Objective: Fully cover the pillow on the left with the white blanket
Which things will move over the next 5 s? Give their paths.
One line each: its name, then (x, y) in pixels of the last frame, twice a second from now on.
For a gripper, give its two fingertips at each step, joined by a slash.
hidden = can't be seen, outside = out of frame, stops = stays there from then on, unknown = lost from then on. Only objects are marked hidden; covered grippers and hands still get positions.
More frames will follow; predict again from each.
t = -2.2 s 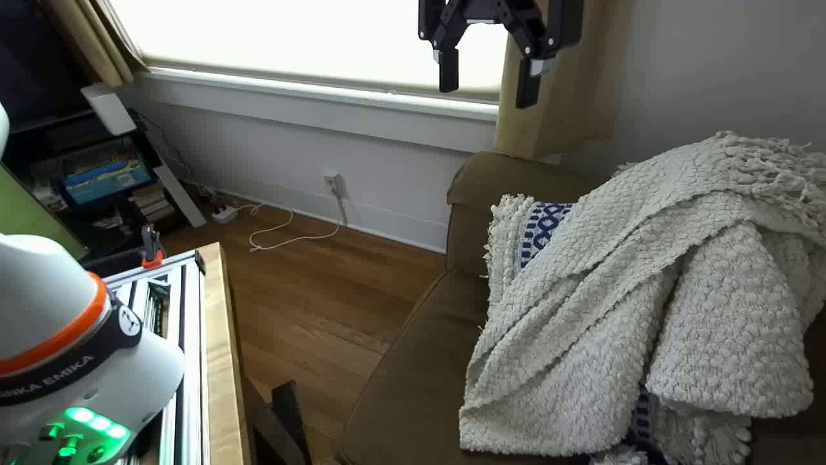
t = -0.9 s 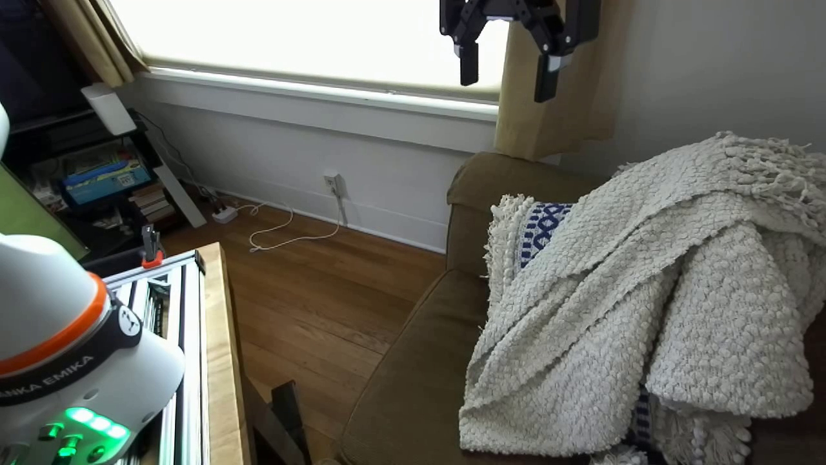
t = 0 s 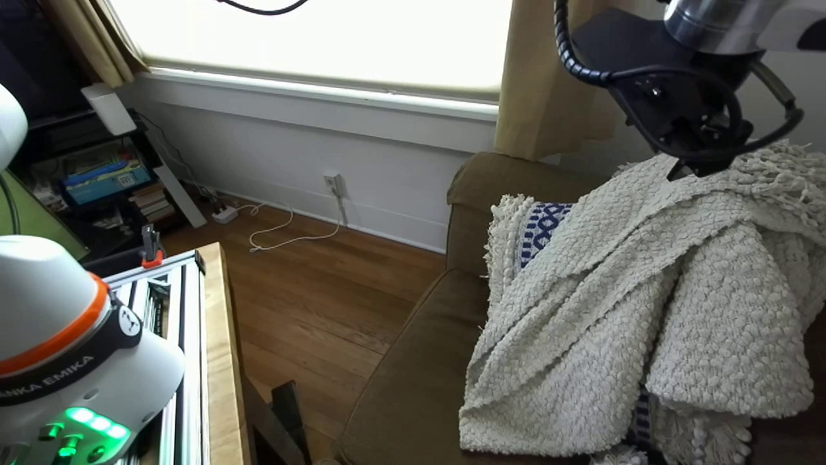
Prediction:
white knitted blanket: (661, 297) (661, 297) (661, 297) (661, 297) (661, 297) (661, 297) (661, 296) (660, 292) (648, 283) (638, 278) (629, 271)
gripper: (671, 177)/(631, 127) (704, 199)/(666, 148) (697, 197)/(663, 146) (682, 214)/(661, 162) (692, 201)/(676, 150) (690, 199)/(679, 163) (679, 170)/(677, 165) (655, 147)/(655, 145) (574, 109)/(572, 107) (495, 87)/(494, 86) (442, 87)/(440, 85)

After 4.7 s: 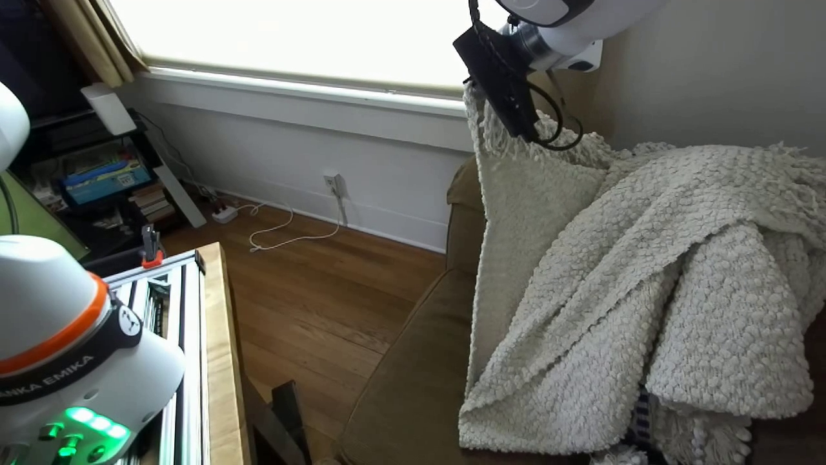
gripper: (467, 88)/(466, 86) (423, 83)/(422, 80) (409, 81)/(406, 76) (473, 110)/(454, 80) (562, 147)/(522, 109) (616, 164)/(568, 131) (685, 161)/(633, 123) (719, 157)/(678, 106) (749, 206)/(727, 142) (758, 233)/(742, 169) (765, 235)/(756, 173)

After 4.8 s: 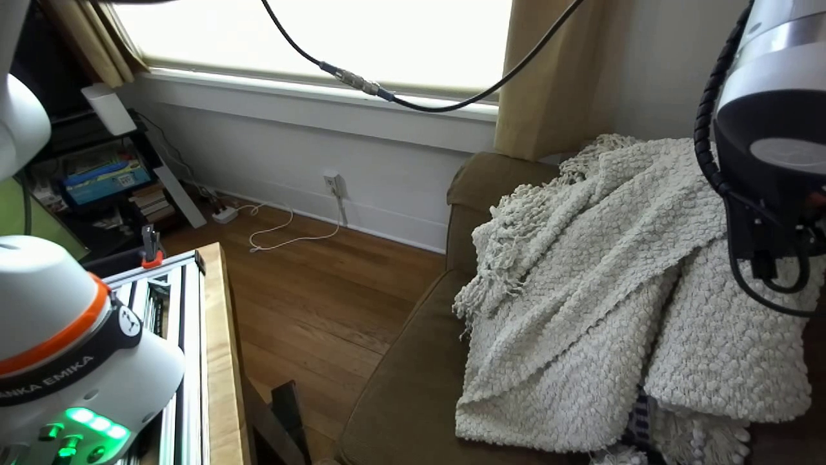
white knitted blanket: (643, 285) (643, 285) (643, 285) (646, 284) (654, 279) (666, 269) (678, 262) (688, 283) (692, 306) (683, 310) (679, 310)
gripper: (768, 236)/(755, 172) (757, 234)/(750, 178) (745, 221)/(743, 195) (771, 181)/(771, 178) outside outside outside outside outside outside outside

